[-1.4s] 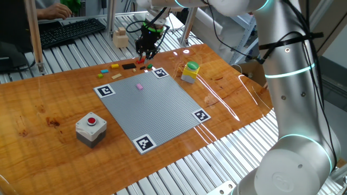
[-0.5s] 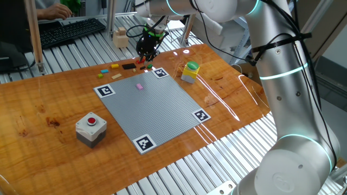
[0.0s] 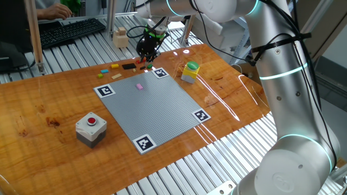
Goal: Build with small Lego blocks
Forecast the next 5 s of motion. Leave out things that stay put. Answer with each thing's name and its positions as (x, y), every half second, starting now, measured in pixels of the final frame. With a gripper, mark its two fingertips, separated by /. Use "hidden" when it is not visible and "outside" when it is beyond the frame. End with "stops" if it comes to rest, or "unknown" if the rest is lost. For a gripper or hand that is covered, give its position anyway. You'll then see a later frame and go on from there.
small black Lego brick: (143, 68) (143, 68) (143, 68) (143, 68) (143, 68) (142, 68) (142, 68) (140, 72) (139, 76) (139, 80) (143, 81)
gripper: (142, 62)/(144, 64) (142, 64)/(143, 65) (143, 66)/(144, 66) (142, 66)/(144, 69) (142, 67)/(144, 68) (142, 66)/(143, 67) (142, 67)/(143, 68) (139, 71)/(140, 72) (137, 76)/(138, 76) (137, 80)/(138, 79) (141, 82)/(143, 81)

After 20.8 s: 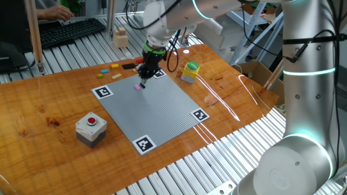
gripper: (143, 83)/(143, 83) (143, 81)/(143, 81) (140, 78)/(140, 78) (135, 77)/(135, 77) (128, 75)/(128, 75) (122, 73)/(122, 73) (116, 72)/(116, 72) (112, 72)/(113, 73) (107, 70)/(111, 72) stops

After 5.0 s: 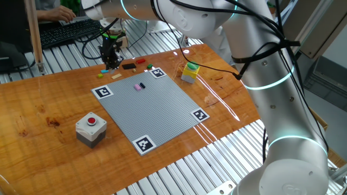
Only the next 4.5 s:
gripper: (108, 70)/(110, 72) (108, 70)/(110, 72) (109, 71)/(109, 71) (109, 71)/(109, 71) (109, 71)/(109, 71) (106, 68)/(111, 73) (106, 68)/(111, 73) (103, 67)/(107, 72) (101, 68)/(105, 73) (100, 69)/(105, 75)

